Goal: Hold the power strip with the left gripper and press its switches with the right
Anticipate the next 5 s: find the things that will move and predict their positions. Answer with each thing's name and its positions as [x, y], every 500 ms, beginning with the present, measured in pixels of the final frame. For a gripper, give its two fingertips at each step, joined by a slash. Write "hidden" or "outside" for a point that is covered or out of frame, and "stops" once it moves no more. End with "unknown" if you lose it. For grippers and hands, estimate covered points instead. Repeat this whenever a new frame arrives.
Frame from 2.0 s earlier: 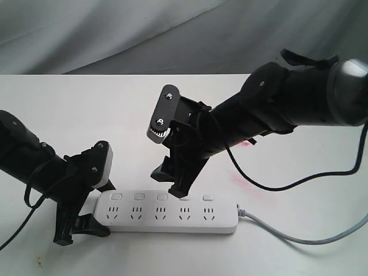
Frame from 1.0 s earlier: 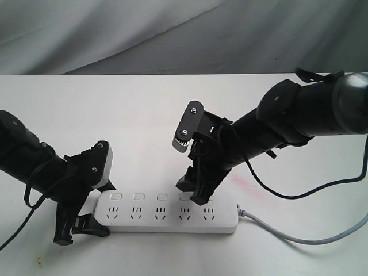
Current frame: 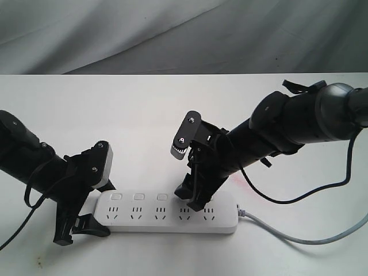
robot's right gripper: [179, 197]/[190, 171] [180, 200]/[192, 174] [183, 198]/[196, 173] [185, 200]/[198, 175] [185, 183]/[197, 156] [199, 189]/[211, 160] [202, 196]/[214, 168] [203, 197]/[216, 171] [202, 198]/[215, 172] [205, 198]/[218, 173] [209, 201]/[222, 176]

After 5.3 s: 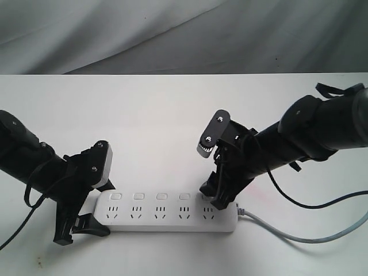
robot's right gripper: [202, 194]/[215, 168] [195, 180]/[208, 153] [193, 172]/[206, 143] [249, 177]/[270, 134] [334, 245]/[356, 183] [337, 238]/[354, 189] [346, 202]/[346, 202] outside outside outside outside

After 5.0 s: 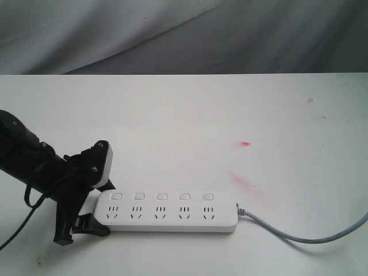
robot's left gripper: [113, 194]/[107, 232] [113, 194]/[107, 232] [113, 194]/[107, 232] [107, 156]/[108, 208] [71, 97]/[95, 159] outside outside outside outside outside outside

